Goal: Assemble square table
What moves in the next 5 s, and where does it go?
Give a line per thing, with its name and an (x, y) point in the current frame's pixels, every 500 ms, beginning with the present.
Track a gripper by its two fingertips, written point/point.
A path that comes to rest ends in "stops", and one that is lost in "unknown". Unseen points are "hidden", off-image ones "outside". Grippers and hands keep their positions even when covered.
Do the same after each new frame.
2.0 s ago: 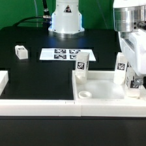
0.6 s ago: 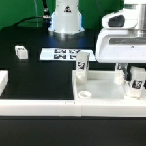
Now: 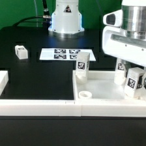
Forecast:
gripper: (132, 78)/(142, 82) (135, 78)/(140, 83) (126, 79)/outside (123, 81)/outside (129, 82)/(145, 83) (128, 82)/(140, 84) (131, 81)/(136, 86) (135, 80)/(136, 86) (139, 81)/(137, 87) (135, 78)/outside (122, 79)/outside

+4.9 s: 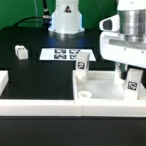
gripper: (125, 79)/outside (122, 79)/outside (129, 80)/(140, 83) (135, 79)/(136, 84) (136, 78)/(133, 86) (122, 67)/(121, 77) (110, 61)/(109, 69) (97, 58)/(98, 65) (81, 50)/(87, 54) (76, 51)/(90, 54) (44, 52)/(63, 52)

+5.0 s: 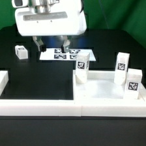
white table leg: (21, 52) (21, 52) (21, 52) (21, 52) (21, 52) (21, 52) (21, 52) (21, 52) (22, 52) (22, 52) (25, 51)
gripper: (44, 52)/(63, 52) (42, 53)/(64, 52) (31, 54)/(53, 53) (29, 55)/(50, 53) (22, 55)/(41, 52) (23, 55)/(42, 51) (15, 49)/(33, 45) (15, 50)/(33, 46) (15, 54)/(32, 50) (18, 54)/(29, 51) (19, 53)/(27, 52)

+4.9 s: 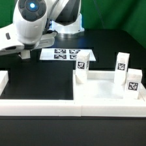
white table leg: (24, 52) (28, 49) (32, 45) (38, 41) (47, 33) (47, 37) (56, 38) (65, 39) (73, 41) (79, 45) (82, 47)
gripper: (19, 53)/(27, 52) (20, 52)/(28, 51) (30, 42)/(39, 41) (34, 41)/(43, 40) (41, 33)/(52, 33) (43, 37)/(54, 37) (70, 36)/(83, 35) (66, 36)/(79, 36) (81, 42)/(94, 41) (78, 43)/(91, 43) (76, 44)/(90, 44)

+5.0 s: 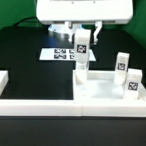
white table leg: (82, 47) (83, 56) (81, 68) (85, 74) (87, 77) (87, 79) (87, 79) (87, 79) (87, 79) (87, 79) (85, 79)
gripper: (76, 44)/(90, 44) (77, 52)/(91, 52) (76, 65)/(89, 66) (81, 71)/(93, 72) (81, 73)/(94, 74) (75, 74)/(97, 75) (72, 74)/(101, 76) (75, 74)/(103, 75) (74, 71)/(103, 71) (72, 72)/(101, 72) (76, 72)/(96, 72)

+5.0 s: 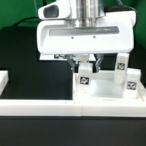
white table leg: (85, 79) (84, 79) (83, 79) (87, 78) (90, 79) (91, 79) (91, 79) (89, 79) (87, 79) (84, 80) (84, 80)
gripper: (76, 72)/(96, 72) (79, 72)/(91, 73) (78, 72)/(86, 74) (91, 71)/(94, 75) (82, 69)/(95, 77) (76, 71)/(99, 76) (77, 76)/(105, 77) (79, 77)/(98, 78) (83, 77)/(94, 79) (83, 77)/(88, 82) (83, 77)/(87, 83)

